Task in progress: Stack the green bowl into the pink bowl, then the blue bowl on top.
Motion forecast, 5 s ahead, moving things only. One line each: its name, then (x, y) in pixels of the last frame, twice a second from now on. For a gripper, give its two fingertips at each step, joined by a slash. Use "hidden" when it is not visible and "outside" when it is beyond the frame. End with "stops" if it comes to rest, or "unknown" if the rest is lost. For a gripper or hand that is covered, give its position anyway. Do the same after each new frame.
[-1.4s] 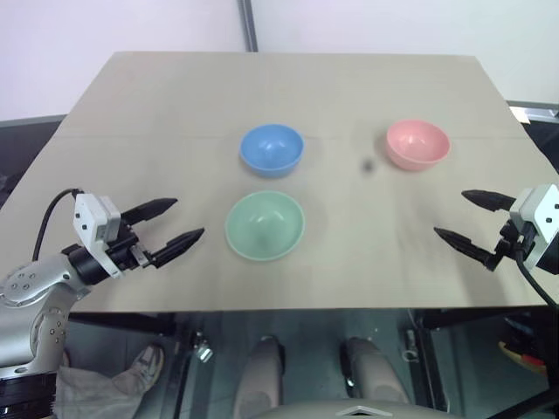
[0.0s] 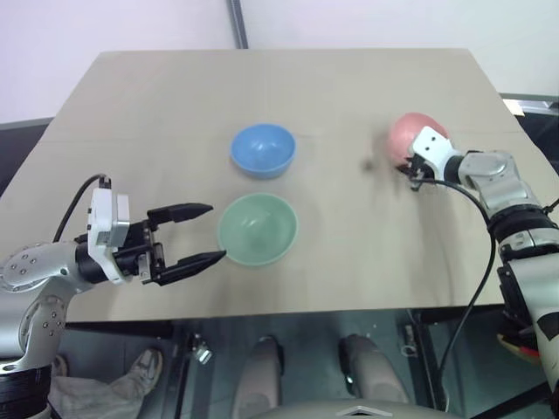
pink bowl: (417, 140) (390, 177) (368, 200) (365, 202) (366, 202) (368, 202) (375, 204) stops
green bowl: (258, 229) (260, 227) (260, 226) (260, 226) (253, 212) (299, 173) (337, 173) (361, 181) (375, 200) stops
blue bowl: (263, 151) (266, 150) (266, 150) (266, 150) (270, 149) stops
left gripper: (214, 208)/(227, 252) (215, 208)/(228, 251) (220, 204)/(231, 246) (234, 225)/(232, 272) (239, 236)/(240, 251) (283, 204)/(285, 213) (312, 197)/(311, 205) (330, 182)/(321, 196) (342, 166)/(320, 193) (281, 158)/(262, 187) (270, 156)/(256, 182)
right gripper: (404, 158)/(395, 167) (384, 200)/(371, 211) (359, 208)/(351, 241) (360, 215)/(352, 258) (372, 216)/(361, 260) (389, 214)/(375, 256) (443, 228)/(417, 263) (461, 231)/(429, 265) (461, 226)/(428, 260) (420, 184)/(394, 227) (403, 175)/(380, 218)

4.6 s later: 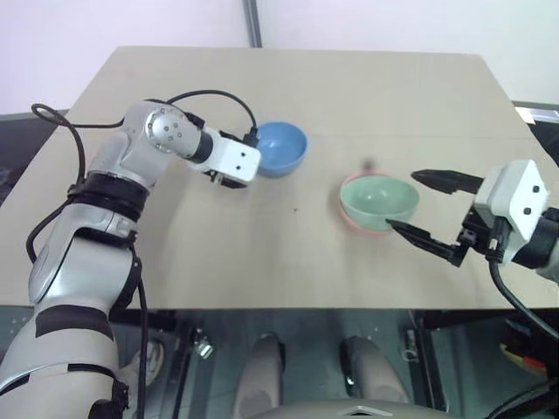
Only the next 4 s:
green bowl: (379, 203) (376, 202) (376, 202) (374, 201) (377, 201) (377, 201) (376, 198) (374, 194) (371, 194)
blue bowl: (276, 149) (273, 149) (264, 138) (341, 128) (366, 152) (375, 181) (375, 183) (374, 186) (371, 186)
left gripper: (265, 157)/(247, 186) (272, 155)/(258, 182) (270, 161)/(267, 169) (319, 151)/(316, 158) (341, 169)/(337, 177) (347, 158)/(332, 184) (308, 140)/(306, 168) (284, 150)/(290, 176) (279, 157)/(286, 182)
right gripper: (410, 174)/(385, 219) (401, 175)/(378, 218) (402, 176)/(378, 218) (413, 180)/(386, 221) (425, 179)/(395, 219) (422, 178)/(394, 218) (411, 179)/(386, 215) (399, 161)/(372, 192) (388, 116)/(356, 150)

